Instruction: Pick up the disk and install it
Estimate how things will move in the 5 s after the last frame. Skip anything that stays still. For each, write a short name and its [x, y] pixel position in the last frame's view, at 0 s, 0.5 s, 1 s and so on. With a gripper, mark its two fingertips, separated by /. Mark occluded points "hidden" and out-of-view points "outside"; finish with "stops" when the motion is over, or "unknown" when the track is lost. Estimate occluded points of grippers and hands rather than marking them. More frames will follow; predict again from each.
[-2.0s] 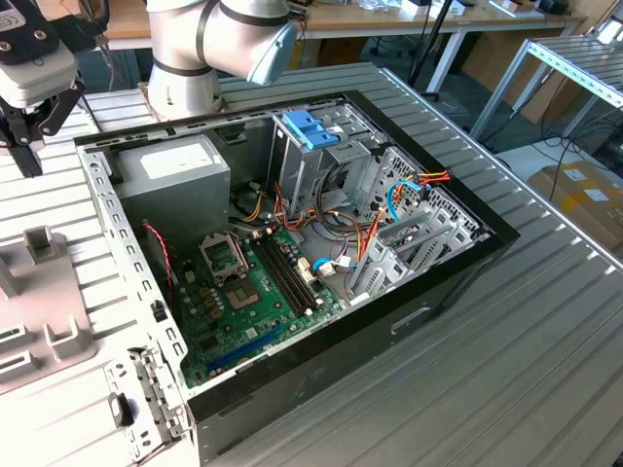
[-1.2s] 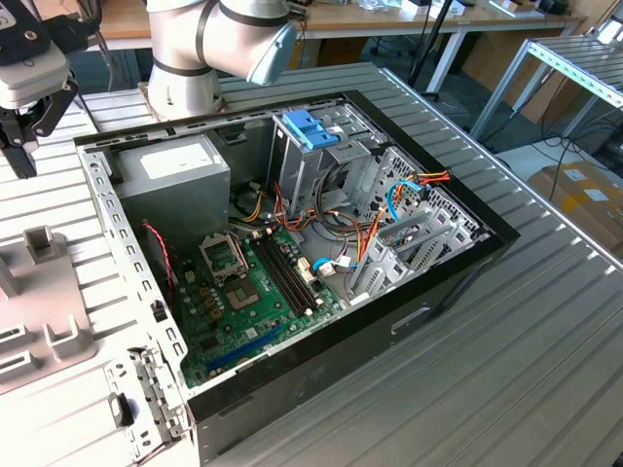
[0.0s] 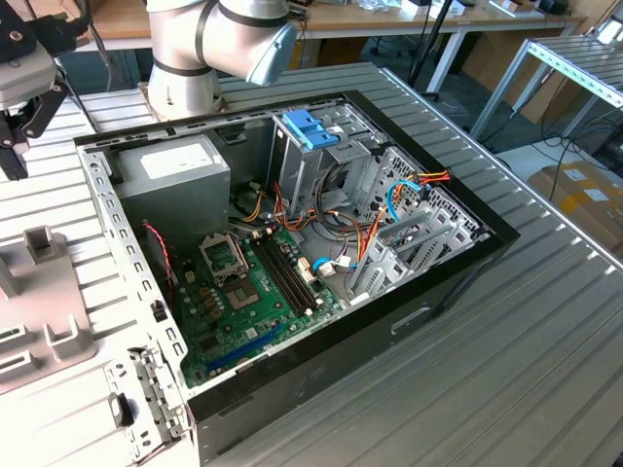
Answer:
gripper: [19, 180]/[18, 180] [13, 181]/[12, 181] [9, 182]/[8, 182] [6, 182]/[5, 182] [2, 183]/[2, 183] outside outside outside outside outside outside

